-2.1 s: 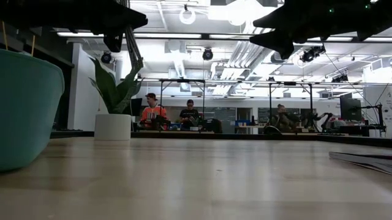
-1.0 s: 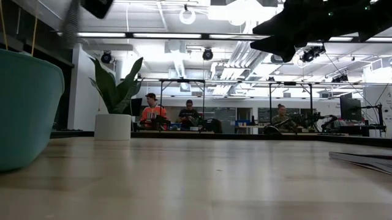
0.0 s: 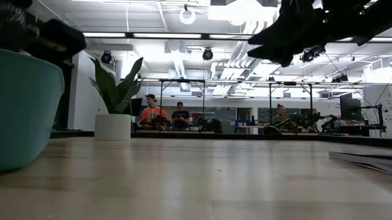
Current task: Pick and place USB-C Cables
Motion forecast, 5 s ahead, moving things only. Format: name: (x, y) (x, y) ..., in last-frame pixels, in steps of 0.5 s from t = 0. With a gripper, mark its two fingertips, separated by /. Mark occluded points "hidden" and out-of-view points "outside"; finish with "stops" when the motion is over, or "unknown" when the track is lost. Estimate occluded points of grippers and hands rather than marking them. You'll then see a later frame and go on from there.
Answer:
teal plastic basket: (26, 108) (26, 108) (27, 108) (36, 110) (30, 110) stops
robot's left gripper: outside outside outside (32, 119)/outside (15, 64)/outside outside outside outside outside outside outside

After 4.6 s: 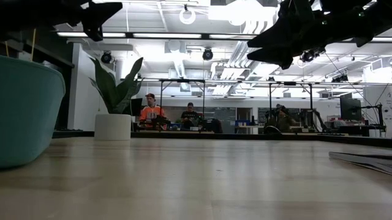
robot's left gripper: outside outside outside outside outside (90, 7)/(90, 7) (102, 36)/(102, 36) stops
robot's right gripper: (247, 47)/(247, 58) (247, 47)/(247, 58) (247, 47)/(247, 58) (247, 48)/(247, 59) (247, 49)/(248, 61) (248, 51)/(248, 62) (248, 57)/(250, 69) (274, 49)/(274, 50) (305, 29)/(305, 29) (305, 42)/(305, 42) (308, 56)/(308, 56)

